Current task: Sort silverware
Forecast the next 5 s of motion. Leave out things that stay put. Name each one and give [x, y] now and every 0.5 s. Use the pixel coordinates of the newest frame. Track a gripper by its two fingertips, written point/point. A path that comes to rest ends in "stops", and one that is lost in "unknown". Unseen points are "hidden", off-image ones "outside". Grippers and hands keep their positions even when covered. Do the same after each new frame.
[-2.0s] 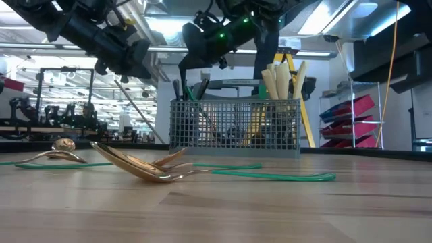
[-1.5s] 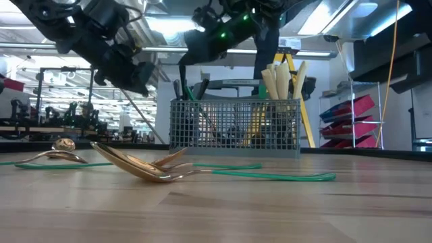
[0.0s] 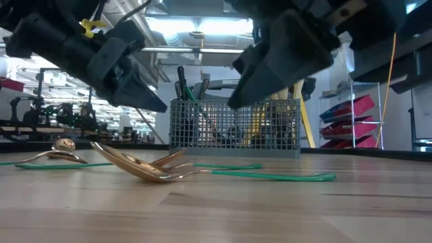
gold spoon with green handle: [208, 171] [208, 171] [208, 175] [208, 175] [215, 137] [228, 73] [233, 32] [229, 25] [224, 24] [219, 28] [216, 29]
robot's left gripper: [166, 109]/[166, 109] [172, 111]/[172, 109] [168, 111]/[168, 107] [165, 111]/[165, 106] [166, 114]/[166, 111] [168, 111]/[170, 109] [183, 98]/[187, 97] [182, 87]/[187, 86] [210, 62]/[215, 53] [228, 70]/[239, 51] [235, 66]/[245, 44]
robot's right gripper: [243, 103]/[233, 108] [223, 130]/[217, 130] [210, 169]/[209, 163] [203, 193]/[203, 186] [204, 189]/[203, 188] [224, 67]/[223, 67] [197, 18]/[197, 18] [203, 13]/[203, 13] [212, 24]/[212, 24] [214, 21]/[214, 21] [212, 24]/[212, 24]

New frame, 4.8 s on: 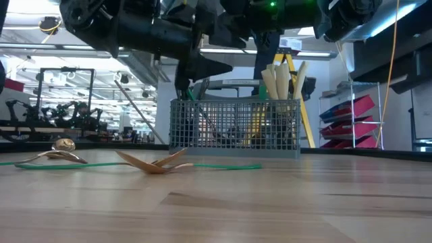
gold spoon with green handle: [216, 28] [215, 29] [214, 30] [213, 32] [208, 33] [199, 32] [200, 33] [205, 38] [205, 41] [206, 45] [207, 47]
robot's left gripper: [232, 67]/[244, 47] [236, 63]/[246, 41] [238, 58]/[244, 45] [241, 52]/[241, 52] [238, 54]/[238, 54] [202, 66]/[202, 66] [198, 60]/[198, 60] [202, 60]/[202, 60] [196, 63]/[196, 63] [197, 63]/[197, 63] [198, 65]/[198, 65]
robot's right gripper: [214, 24]/[214, 24] [211, 24]/[211, 24] [208, 23]/[208, 23] [207, 22]/[207, 22] [217, 9]/[228, 19] [244, 5]/[251, 9] [235, 26]/[232, 7] [212, 59]/[201, 42] [210, 64]/[201, 53] [209, 65]/[200, 53] [207, 63]/[204, 59]

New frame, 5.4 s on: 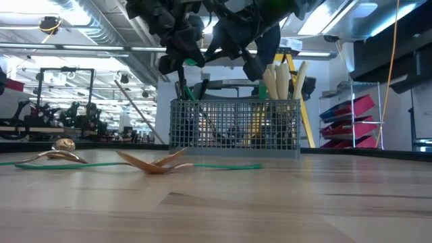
gold spoon with green handle: [209, 49] [209, 49] [210, 54] [208, 48] [206, 42] [203, 61] [201, 74] [201, 89] [201, 104] [200, 110] [200, 110]
robot's left gripper: [202, 66]/[202, 66] [202, 67]/[202, 66] [201, 71]/[205, 62] [181, 58]/[186, 48] [156, 2]/outside [148, 11]/outside [151, 41]/[151, 26] [147, 49]/[146, 34] [147, 54]/[147, 41] [152, 87]/[149, 74] [138, 130]/[134, 128]
robot's right gripper: [205, 61]/[205, 60] [205, 61]/[205, 61] [206, 63]/[206, 62] [205, 65]/[205, 65] [189, 28]/[189, 28] [193, 44]/[193, 44] [190, 66]/[190, 66] [194, 75]/[195, 75] [187, 63]/[192, 63] [193, 35]/[198, 33] [198, 32]/[203, 31]

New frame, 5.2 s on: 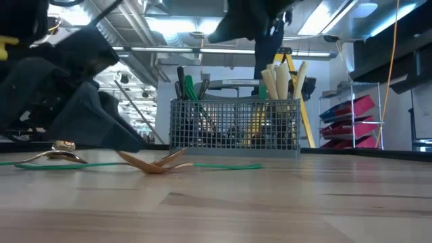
gold spoon with green handle: [105, 163] [105, 163] [105, 163] [136, 134] [180, 92] [208, 58] [225, 58] [233, 59] [237, 53] [239, 42] [236, 48]
robot's left gripper: [144, 146]/[138, 148] [136, 161]/[129, 167] [132, 183]/[128, 186] [154, 157]/[154, 157] [202, 83]/[202, 83] [226, 57]/[226, 57] [240, 58]/[240, 58] [248, 67]/[248, 67] [251, 64]/[251, 64] [259, 48]/[259, 48] [249, 58]/[249, 57]
robot's right gripper: [210, 41]/[215, 38] [218, 42]/[222, 39] [218, 42]/[222, 40] [235, 56]/[238, 53] [289, 90]/[287, 86] [329, 112]/[326, 105] [324, 115]/[321, 108] [266, 73]/[264, 63] [230, 54]/[229, 46] [237, 48]/[235, 39] [270, 64]/[270, 55]

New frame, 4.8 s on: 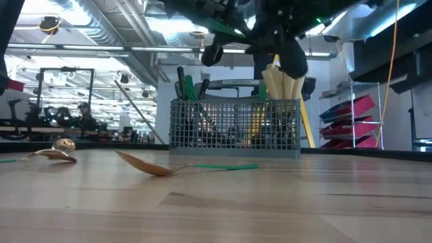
gold spoon with green handle: [240, 37] [233, 62] [235, 87] [242, 118] [242, 118] [242, 118] hidden hidden hidden [242, 118] [242, 118]
gold spoon with green handle: [186, 166] [186, 166] [186, 166] [186, 166] [186, 166] [186, 166] [186, 166] [187, 166] [201, 152] [237, 81] [242, 40]
robot's left gripper: [257, 45]/[257, 45] [241, 70]/[241, 70] [246, 86]/[246, 86] [244, 87]/[248, 83] [240, 48]/[246, 41] [202, 13]/[205, 3] [159, 42]/[158, 34] [154, 82]/[155, 77] [153, 99]/[156, 96] [155, 92]/[159, 88] [188, 71]/[191, 72]
robot's right gripper: [245, 51]/[244, 42] [297, 63]/[299, 55] [307, 52]/[309, 45] [307, 52]/[309, 45] [302, 51]/[304, 46] [273, 88]/[266, 86] [194, 150]/[185, 147] [185, 177]/[179, 172] [193, 181]/[193, 181] [229, 75]/[229, 75] [229, 41]/[229, 41]

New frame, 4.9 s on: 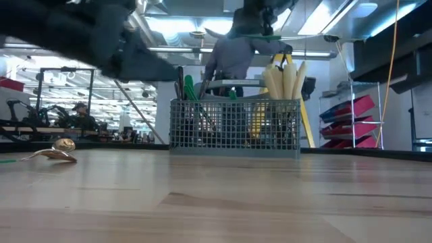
gold spoon with green handle: [242, 36] [244, 58] [242, 108] [240, 158] [288, 197] [300, 204] [300, 204] [300, 204] [300, 204] [278, 71] hidden
robot's left gripper: [177, 78]/[180, 76] [214, 69]/[218, 73] [223, 74]/[227, 75] [222, 88]/[226, 88] [206, 76]/[205, 76] [168, 73]/[166, 73] [153, 78]/[150, 77] [157, 79]/[154, 79] [159, 82]/[157, 82] [159, 84]/[157, 83] [160, 86]/[158, 86]
robot's right gripper: [228, 36]/[228, 36] [231, 58]/[231, 58] [231, 56]/[232, 57] [243, 66]/[244, 66] [265, 24]/[264, 24] [272, 41]/[256, 42] [294, 82]/[253, 73] [302, 154]/[256, 143] [297, 196]/[277, 191] [283, 111]/[283, 111] outside

